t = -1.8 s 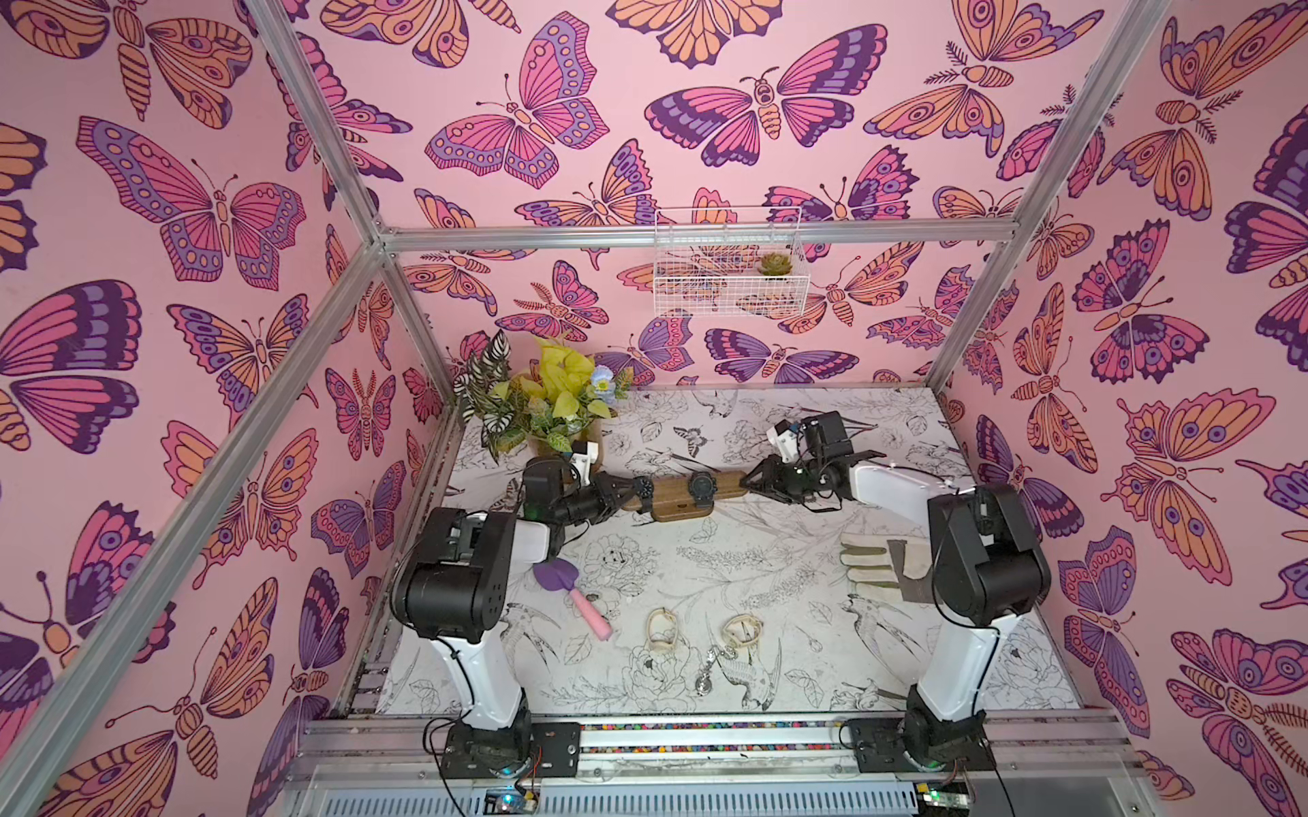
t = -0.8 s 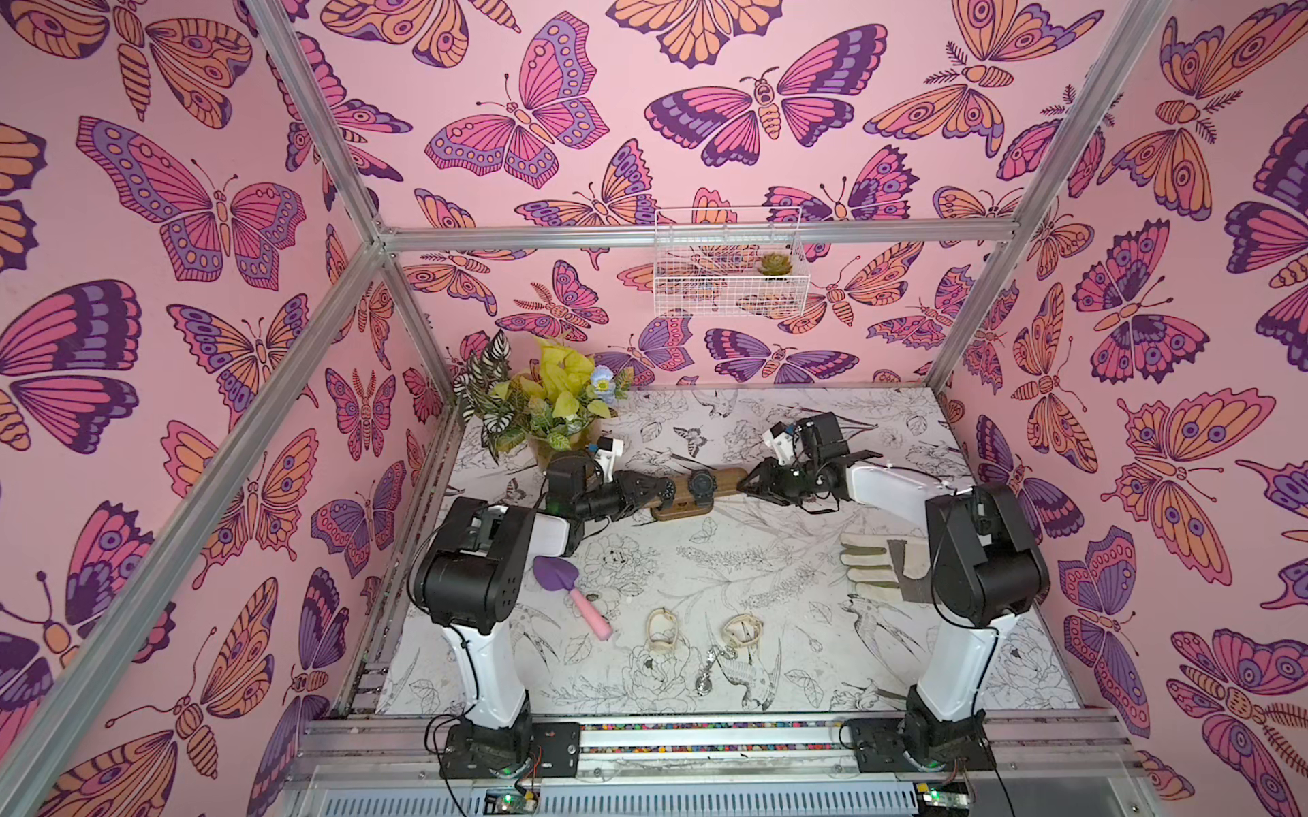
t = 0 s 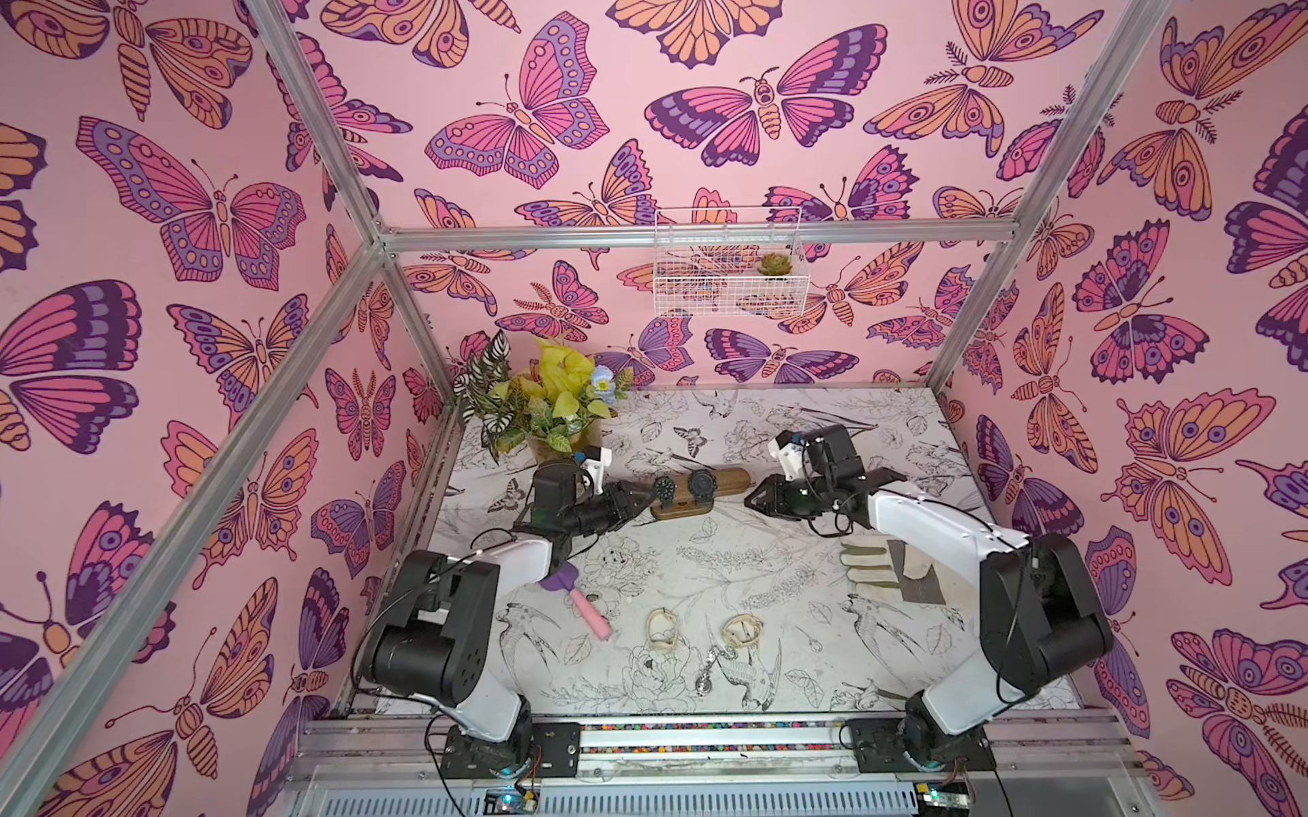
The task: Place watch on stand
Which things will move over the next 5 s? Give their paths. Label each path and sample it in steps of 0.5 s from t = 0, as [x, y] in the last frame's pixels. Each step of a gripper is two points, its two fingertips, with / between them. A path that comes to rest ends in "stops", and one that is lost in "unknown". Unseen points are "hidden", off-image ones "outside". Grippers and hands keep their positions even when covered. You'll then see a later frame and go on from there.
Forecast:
beige watch: [662, 629] [662, 629] [662, 629] [662, 629] [662, 629] [662, 629] [662, 629] [667, 618] [678, 592] [689, 562] [694, 525]
robot's left gripper: [647, 501]/[657, 494] [624, 512]/[638, 508] [600, 527]/[614, 522] [606, 545]/[619, 540] [652, 600]/[670, 601] [662, 627]/[679, 630] [665, 630]/[680, 634] [677, 626]/[680, 627] [695, 608]/[697, 609] [700, 554]/[701, 553] [705, 516]/[706, 516]
robot's right gripper: [745, 502]/[755, 504] [722, 558]/[734, 553] [690, 606]/[701, 594] [680, 626]/[690, 615] [714, 593]/[725, 588] [736, 574]/[748, 571] [740, 573]/[751, 571] [742, 574]/[753, 571] [744, 576]/[755, 574] [744, 563]/[755, 559] [748, 545]/[758, 540]

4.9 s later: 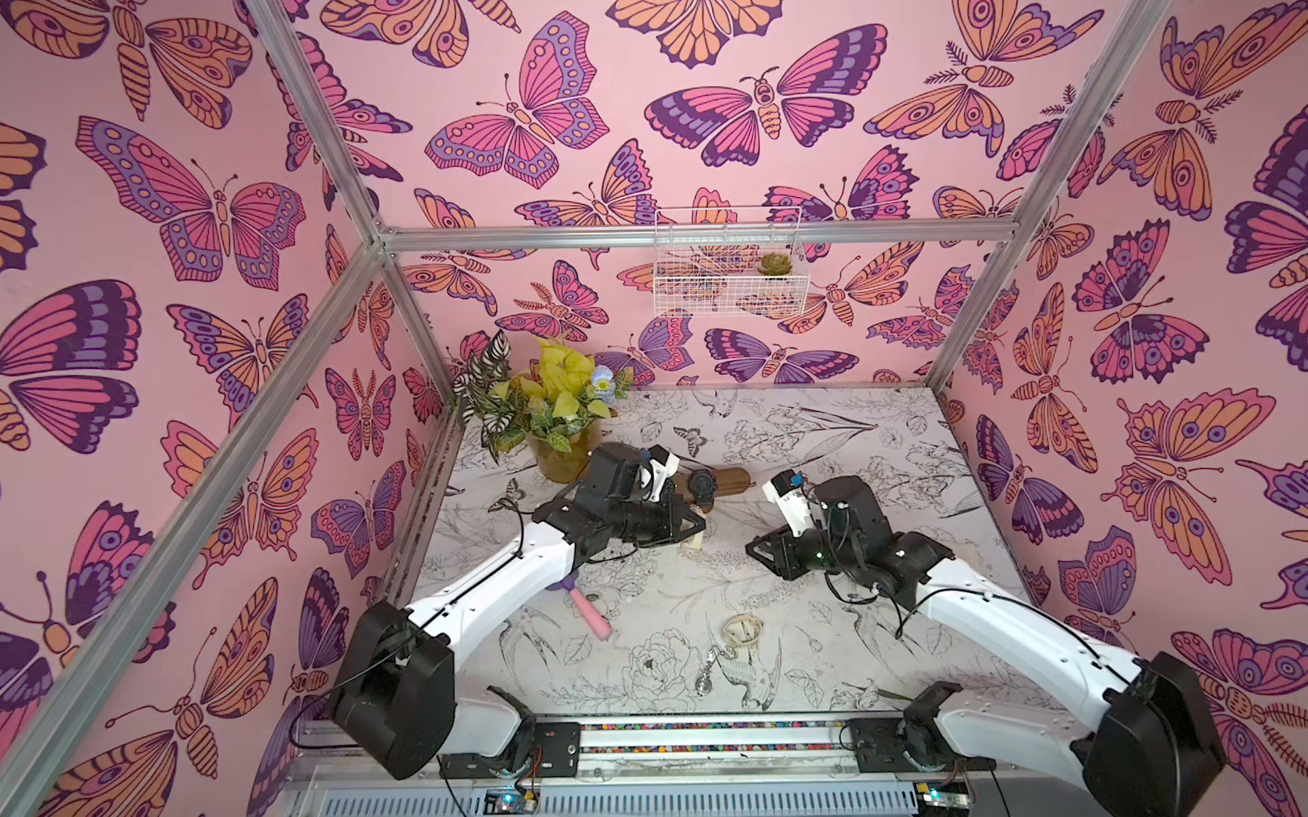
beige watch: [693, 533] [696, 502] [700, 488] [704, 486] [706, 487] [707, 489] [715, 483] stops
robot's left gripper: [703, 525]/[704, 524] [704, 493]/[705, 493] [711, 472]/[711, 471] [715, 468]/[716, 467] [716, 466]/[717, 465] [718, 463]/[718, 462] [709, 473]/[714, 462] [708, 469]/[711, 464] [713, 480]/[715, 475] stops
robot's right gripper: [747, 549]/[757, 544] [743, 528]/[754, 522] [724, 513]/[739, 501] [706, 502]/[724, 486] [699, 498]/[710, 487] [703, 494]/[705, 491] [715, 486]/[717, 485] [718, 486]/[719, 486] [720, 484]/[721, 484] [722, 481]/[723, 481] [724, 472]/[728, 473]

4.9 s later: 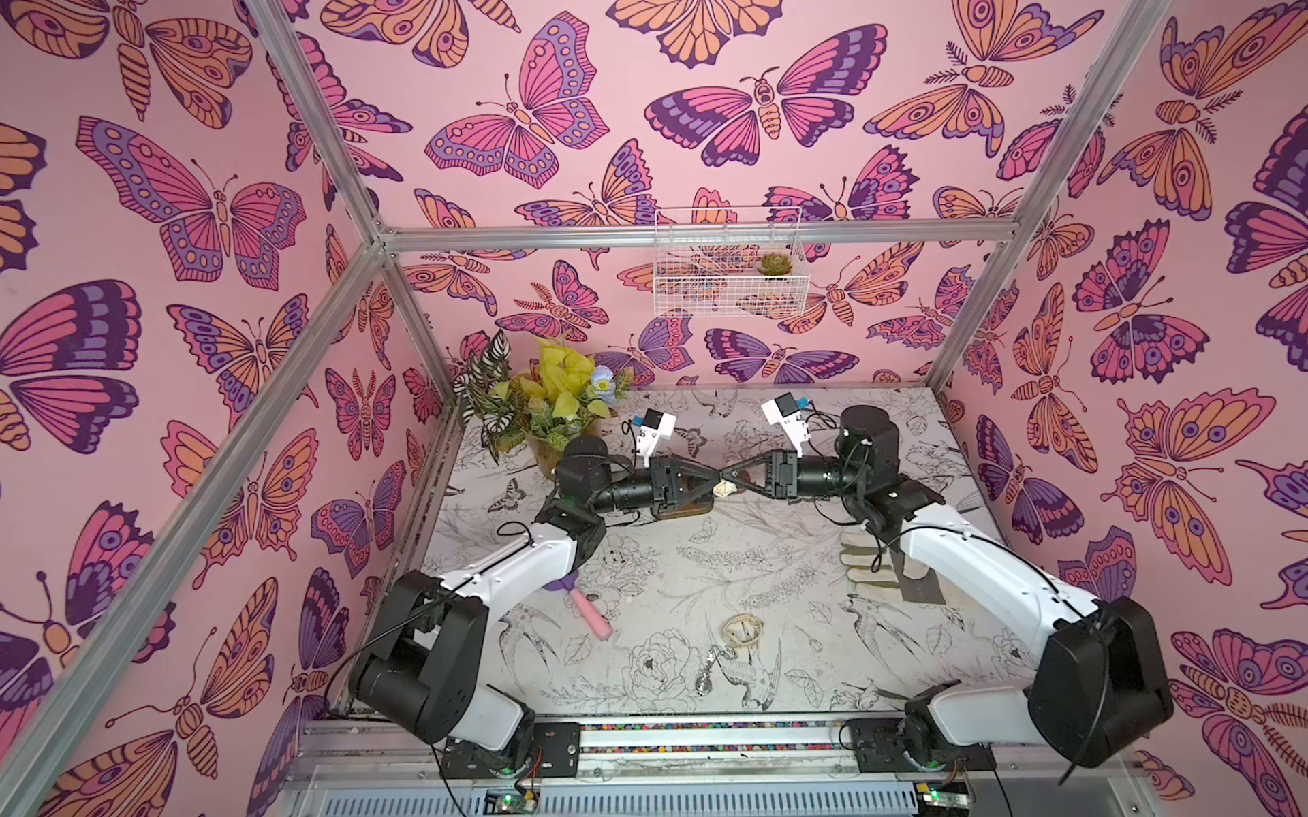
beige watch: [723, 486] [688, 486] [652, 486] [619, 488] [617, 490] [616, 492] [615, 492] [615, 492] [628, 490] [636, 490] [644, 490]
robot's left gripper: [720, 480]/[721, 479] [700, 470]/[701, 469] [650, 473]/[651, 472] [614, 479]/[615, 477] [616, 488]/[617, 486] [615, 478]/[616, 476] [604, 477]/[606, 475] [612, 481]/[613, 479] [628, 479]/[630, 477] [633, 479]/[635, 477] [642, 482]/[643, 480]
robot's right gripper: [724, 473]/[727, 474] [727, 470]/[731, 471] [736, 470]/[742, 472] [745, 479]/[758, 483] [744, 478]/[759, 482] [739, 479]/[754, 484] [738, 476]/[753, 481] [738, 476]/[753, 481] [737, 478]/[752, 482] [745, 477]/[761, 481] [756, 465]/[772, 469]

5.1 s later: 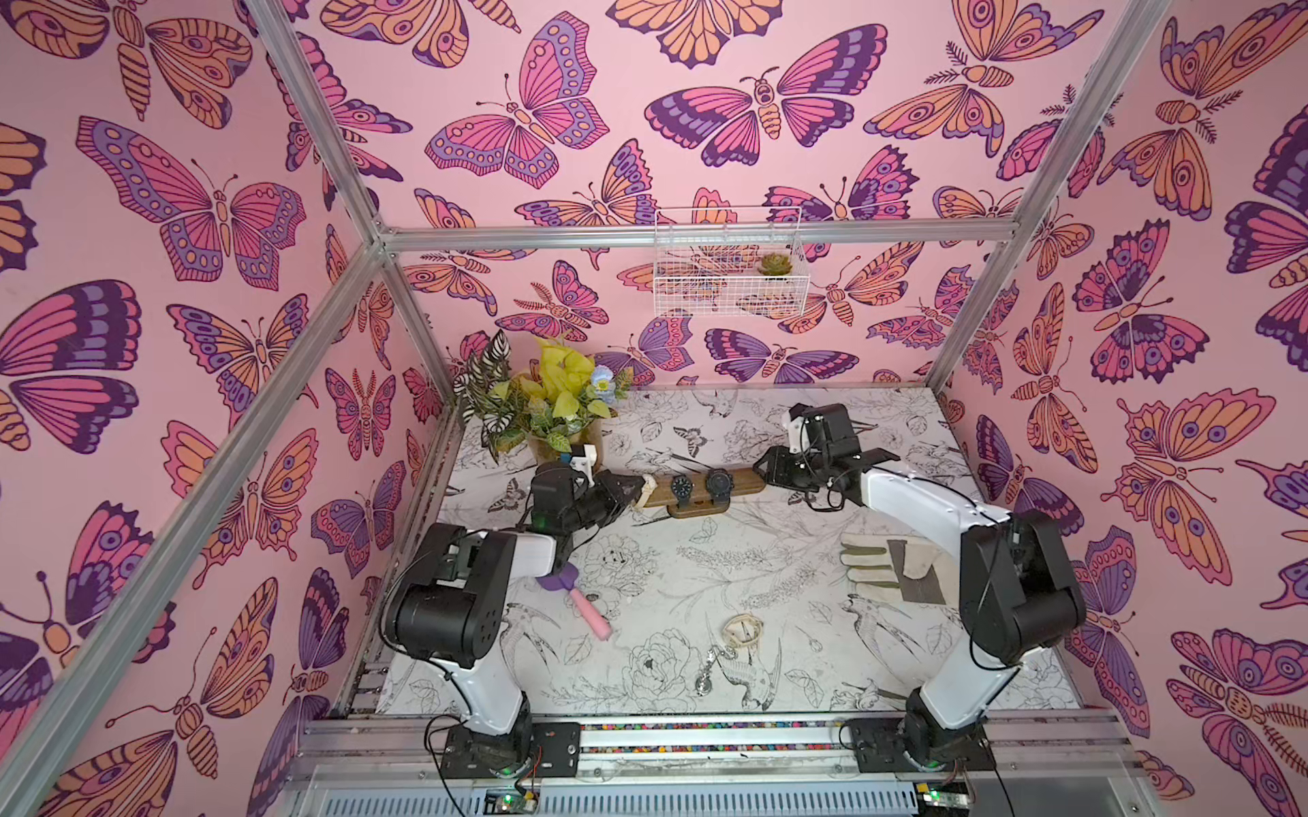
robot's left gripper: [643, 483]/[645, 481] [648, 488]/[650, 486] [650, 489]/[655, 483] [648, 489]/[655, 479] [639, 484]/[647, 477] [672, 513]/[672, 513] [664, 526]/[667, 525] [628, 526]/[640, 523] [619, 532]/[639, 527] stops
robot's right gripper: [754, 467]/[771, 471] [749, 474]/[766, 478] [748, 477]/[764, 481] [745, 491]/[761, 494] [752, 479]/[769, 482] [763, 457]/[765, 457] [746, 551]/[753, 549] [732, 611]/[746, 602] [724, 619]/[739, 608] [723, 641]/[738, 628] [729, 646]/[735, 641]

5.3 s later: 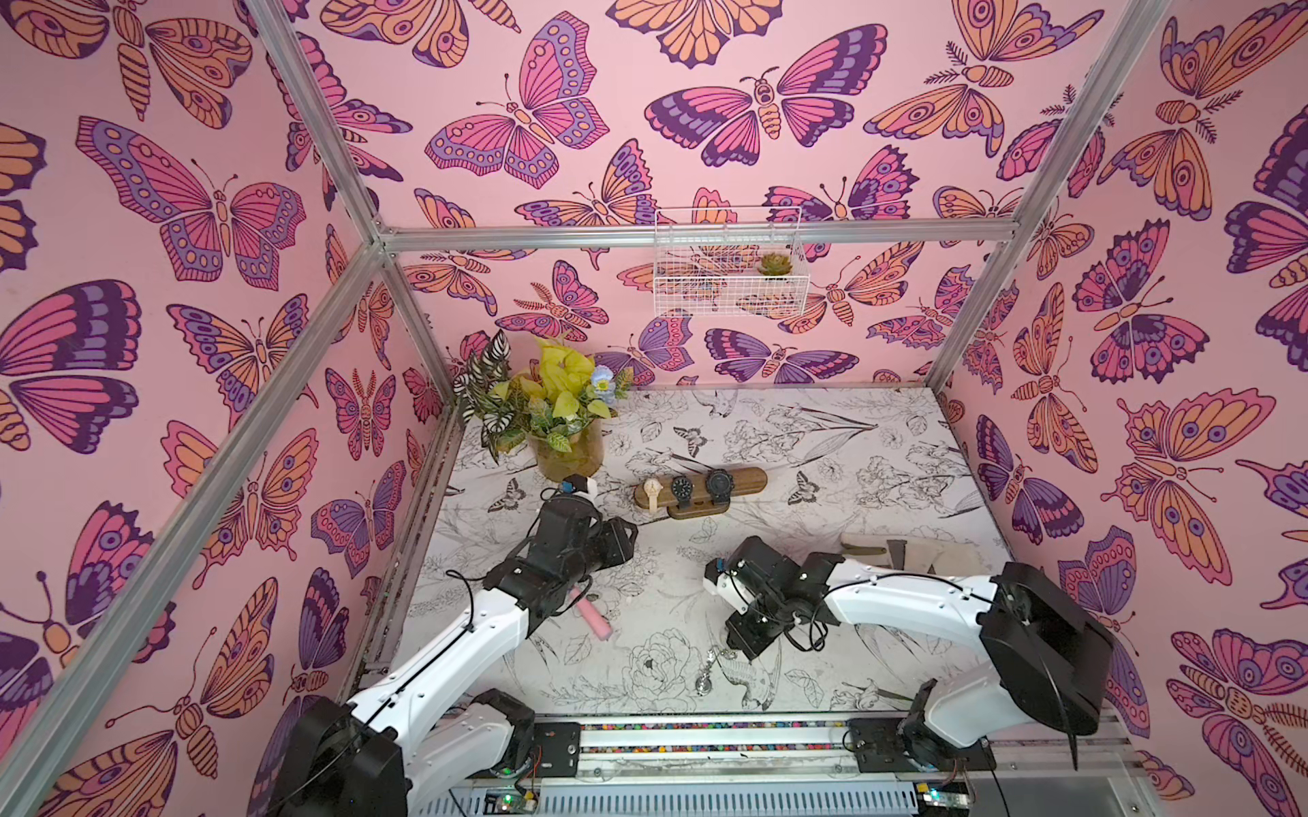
beige watch: [742, 631] [744, 588] [747, 544] [741, 518] [730, 504] [720, 489] [714, 480] [706, 478] [675, 479] [634, 486] [634, 494]
robot's left gripper: [614, 534]/[635, 528] [625, 527]/[644, 521] [636, 519]/[654, 515] [656, 512]/[674, 509] [671, 499]/[688, 495] [697, 486]/[709, 482] [704, 477]/[711, 475] [709, 468]/[711, 467] [654, 470]/[656, 469] [626, 483]/[628, 481] [633, 487]/[634, 486]
robot's right gripper: [730, 644]/[732, 642] [733, 602]/[735, 601] [742, 539]/[744, 539] [759, 495]/[760, 496] [745, 476]/[746, 477] [720, 484]/[721, 485] [716, 479]/[716, 480] [715, 471]/[715, 474] [718, 475]/[721, 480] [761, 464]/[769, 471] [758, 458]/[767, 467]

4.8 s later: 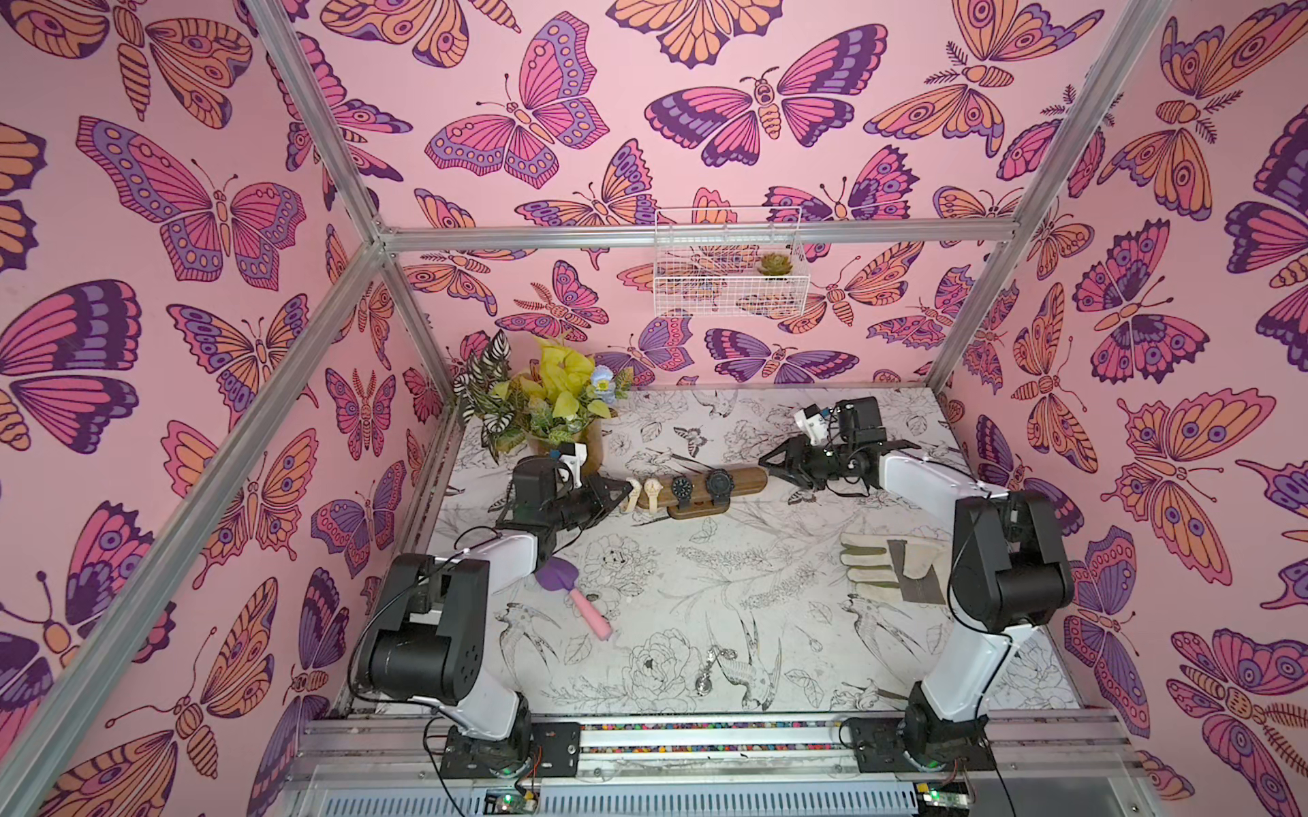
robot's right gripper: [760, 461]/[769, 470] [756, 462]/[766, 471] [749, 465]/[760, 473] [748, 467]/[759, 474] [748, 471]/[759, 478] [751, 476]/[762, 483] [758, 481]/[771, 488] [712, 475]/[725, 471] [675, 487]/[676, 487] stops

